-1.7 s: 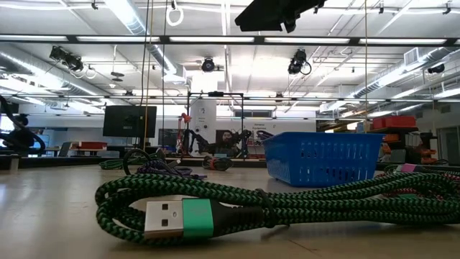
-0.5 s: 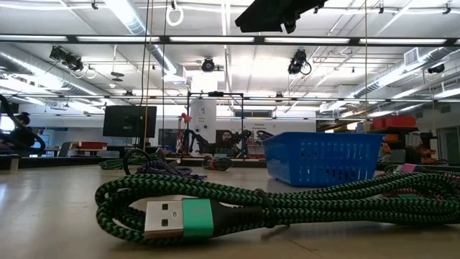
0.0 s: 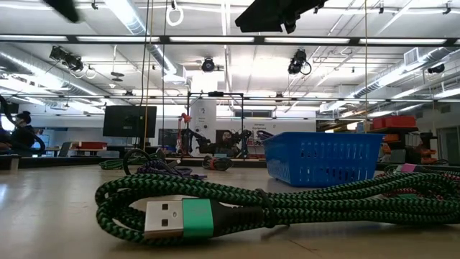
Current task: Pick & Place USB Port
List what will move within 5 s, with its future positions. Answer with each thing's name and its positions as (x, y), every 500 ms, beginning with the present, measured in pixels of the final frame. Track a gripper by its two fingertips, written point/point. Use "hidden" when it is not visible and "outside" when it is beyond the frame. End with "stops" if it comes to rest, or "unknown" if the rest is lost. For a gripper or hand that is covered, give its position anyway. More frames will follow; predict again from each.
green braided USB cable: (131, 163) (131, 163) (131, 163) (131, 163) (131, 163) (131, 163) (132, 155) (159, 102) (187, 10) (208, 10) (217, 6)
robot's left gripper: (80, 23)/(78, 23) (128, 80)/(128, 80) (140, 116)/(141, 117) (141, 144)/(142, 143) (139, 149)/(145, 148) (138, 157)/(144, 157) (140, 159)/(141, 159) (173, 96)/(174, 95) outside outside outside
robot's right gripper: (236, 25)/(241, 30) (237, 25)/(241, 30) (237, 25)/(242, 31) (237, 27)/(242, 33) (237, 27)/(243, 33) (237, 27)/(242, 33) (237, 27)/(243, 33) (237, 27)/(243, 33) (229, 0)/(232, 11) outside outside

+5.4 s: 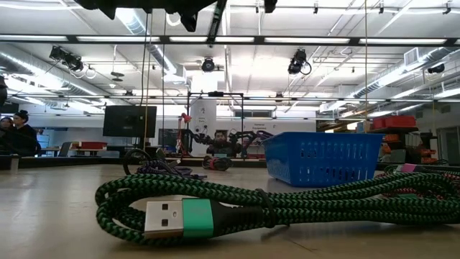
green braided USB cable: (221, 6) (286, 49) (321, 87) (321, 102) (323, 157) stops
green braided USB cable: (427, 175) (427, 175) (427, 175) (427, 175) (427, 175) (427, 175) (427, 175) (427, 175) (425, 172) (403, 138) (334, 62)
robot's right gripper: outside (274, 33)/(274, 34) (300, 71)/(300, 72) (306, 97)/(306, 98) (302, 98)/(307, 108) (358, 116)/(363, 126) (412, 136)/(423, 143) (434, 166)/(449, 170) (451, 192)/(455, 192) (403, 147)/(403, 147) (316, 61)/(316, 62)

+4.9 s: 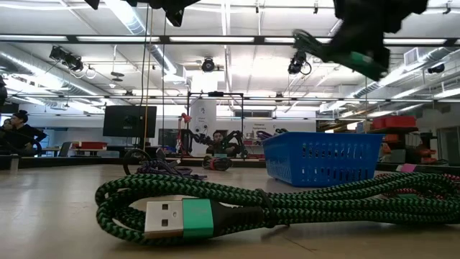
green braided USB cable: (339, 55) (315, 88) (313, 99) (304, 117) (286, 140) stops
robot's left gripper: outside outside outside outside outside outside (207, 1)/outside (207, 67)/(208, 66) (212, 131)/(212, 132) (213, 146)/(211, 148) (216, 144)/(210, 151)
robot's right gripper: (322, 58)/(322, 59) (300, 89)/(300, 90) (300, 95)/(300, 95) (296, 115)/(297, 116) (292, 111)/(298, 118) (281, 91)/(286, 103) (256, 99)/(262, 105) (254, 102)/(259, 107) stops

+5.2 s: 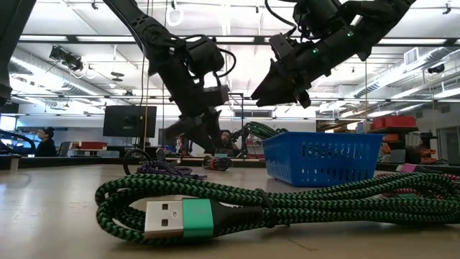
dark cable with red strap: (217, 163) (222, 164) (217, 163) (215, 163) (215, 163) (215, 163) (214, 163) (173, 118) (122, 60) (28, 12) hidden
robot's left gripper: (220, 144)/(213, 152) (225, 160)/(220, 170) (218, 165)/(218, 165) (228, 152)/(227, 155) (227, 150)/(225, 160) (223, 156)/(221, 165) (218, 163)/(217, 164) (213, 144)/(213, 145) (150, 69)/(149, 67) outside outside

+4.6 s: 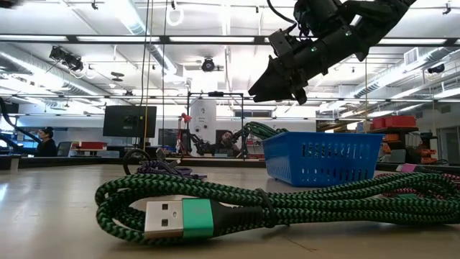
robot's left gripper: outside outside outside outside outside outside (99, 105)/(93, 112) (139, 126)/(136, 130) (161, 132)/(162, 132) (149, 143)/(157, 140) (149, 150)/(158, 146)

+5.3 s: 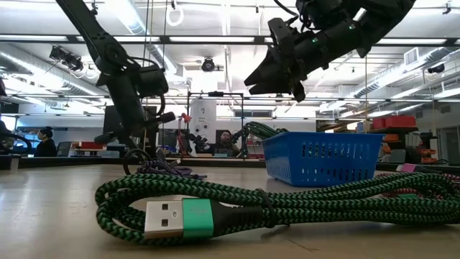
black USB cable: (149, 163) (149, 163) (149, 163) (152, 158) (154, 134) (95, 99) hidden hidden hidden hidden hidden
robot's left gripper: (145, 162)/(155, 158) (148, 162)/(157, 158) (146, 172)/(155, 168) (155, 167)/(157, 166) (171, 143)/(172, 141) (107, 131)/(106, 129) outside outside outside outside outside

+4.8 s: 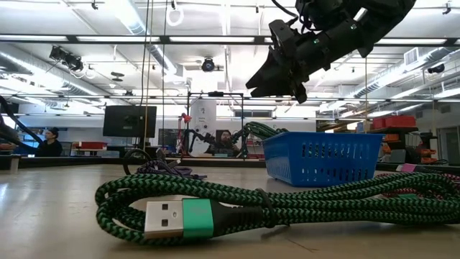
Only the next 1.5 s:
robot's left gripper: outside outside outside (26, 64)/(7, 42)

